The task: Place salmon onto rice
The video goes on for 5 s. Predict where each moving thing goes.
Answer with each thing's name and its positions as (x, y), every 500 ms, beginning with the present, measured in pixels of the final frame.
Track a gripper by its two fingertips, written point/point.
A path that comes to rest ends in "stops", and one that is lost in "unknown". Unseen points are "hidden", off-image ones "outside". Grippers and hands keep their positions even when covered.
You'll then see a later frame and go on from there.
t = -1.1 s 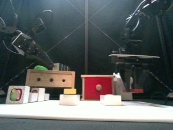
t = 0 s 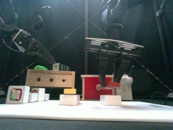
red salmon block: (111, 86) (111, 89) (111, 90) (111, 91) stops
left gripper: (55, 62)/(54, 64) (55, 62)/(54, 64) (55, 62)/(54, 64) (55, 62)/(54, 64) (55, 62)/(54, 64) (55, 62)/(54, 64) (55, 62)/(54, 64) (57, 58)/(55, 60) (58, 45)/(57, 47) (54, 48)/(53, 50) (51, 50)/(49, 53)
right gripper: (103, 87)/(116, 86) (104, 90)/(117, 90) (105, 90)/(116, 90) (108, 89)/(115, 88) (110, 87)/(113, 87) (108, 90)/(111, 90) (110, 87)/(112, 87) (116, 81)/(119, 81) (113, 79)/(115, 79) (115, 79)/(116, 80) (116, 80)/(118, 80)

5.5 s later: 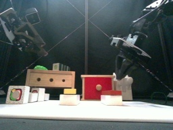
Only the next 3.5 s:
left gripper: (47, 53)/(45, 55) (52, 45)/(51, 52) (59, 31)/(59, 41) (62, 33)/(60, 40) (60, 49)/(57, 53) (61, 59)/(57, 61) (63, 66)/(59, 67) (64, 72)/(61, 71)
right gripper: (118, 80)/(119, 80) (116, 80)/(118, 80) (114, 80)/(116, 80) (112, 80)/(114, 80) (111, 82)/(113, 83) (111, 85)/(113, 85) (113, 87)/(115, 88) (114, 89)/(116, 89)

